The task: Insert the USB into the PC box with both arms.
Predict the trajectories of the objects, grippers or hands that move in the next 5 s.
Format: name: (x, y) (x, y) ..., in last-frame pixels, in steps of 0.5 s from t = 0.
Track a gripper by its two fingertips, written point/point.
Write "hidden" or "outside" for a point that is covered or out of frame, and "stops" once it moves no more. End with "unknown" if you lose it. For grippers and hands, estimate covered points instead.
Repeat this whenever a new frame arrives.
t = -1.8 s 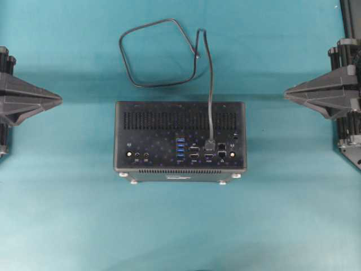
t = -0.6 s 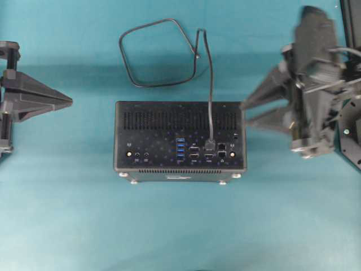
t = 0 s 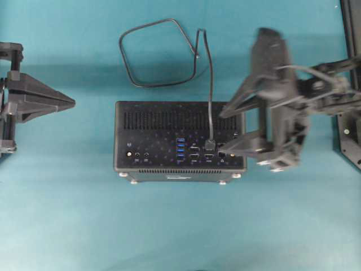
black USB cable plug: (210, 145) (210, 145) (210, 144) (209, 141) (193, 129) (183, 131) (181, 134) (180, 137) stops
robot's left gripper: (75, 101)/(75, 103) (74, 103)/(74, 105) (72, 106)/(72, 108) (71, 106)/(71, 108) (71, 106)/(71, 108) (70, 105)/(69, 107) (69, 105)/(69, 107) (63, 103)/(63, 105) stops
robot's right gripper: (223, 153)/(224, 114) (211, 156)/(213, 121) (210, 152)/(212, 128) (212, 144)/(212, 139) (197, 128)/(197, 123) (183, 132)/(183, 127) (184, 135)/(184, 130) (183, 139)/(183, 135) (186, 139)/(186, 134) (189, 136)/(189, 131) (182, 137)/(182, 132)

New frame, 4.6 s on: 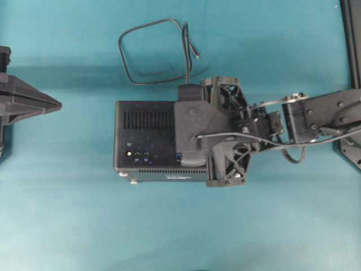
black USB cable plug: (180, 139) (179, 139) (178, 139) (178, 138) (177, 139) (176, 138) (175, 136) (177, 131) (174, 135) stops
robot's left gripper: (61, 104)/(61, 106) (59, 104)/(59, 106) (57, 104)/(57, 106) (54, 104)/(54, 106) (53, 104)/(53, 106) stops
robot's right gripper: (188, 136)/(188, 131) (182, 137)/(182, 132) (186, 141)/(185, 136) (184, 134)/(183, 129) (182, 141)/(182, 135) (181, 155)/(180, 119) (177, 138)/(177, 103) (175, 128)/(175, 117) (175, 134)/(175, 132) (176, 131)/(176, 129) (177, 138)/(177, 136)

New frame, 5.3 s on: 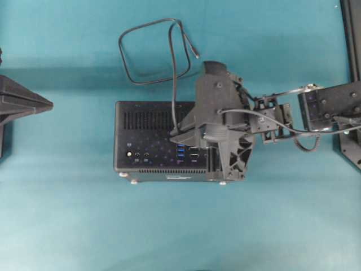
robot's right gripper: (180, 135)/(180, 133) (178, 137)/(178, 135) (179, 137)/(179, 135) (179, 133)/(179, 131) (179, 138)/(179, 136) (182, 148)/(182, 125) (183, 150)/(184, 118) (182, 135)/(182, 133) (181, 136)/(181, 133) (181, 138)/(182, 118) (192, 141)/(193, 108)

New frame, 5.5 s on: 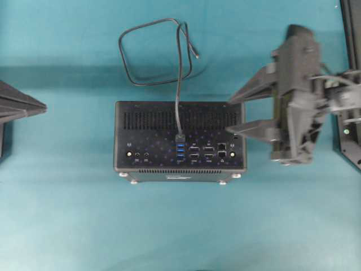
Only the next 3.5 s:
robot's right gripper: (231, 132)/(233, 98) (251, 129)/(253, 96) (271, 129)/(270, 96) (276, 131)/(274, 97) (276, 132)/(274, 98) (276, 133)/(273, 98) (276, 134)/(273, 99) (274, 136)/(271, 102)

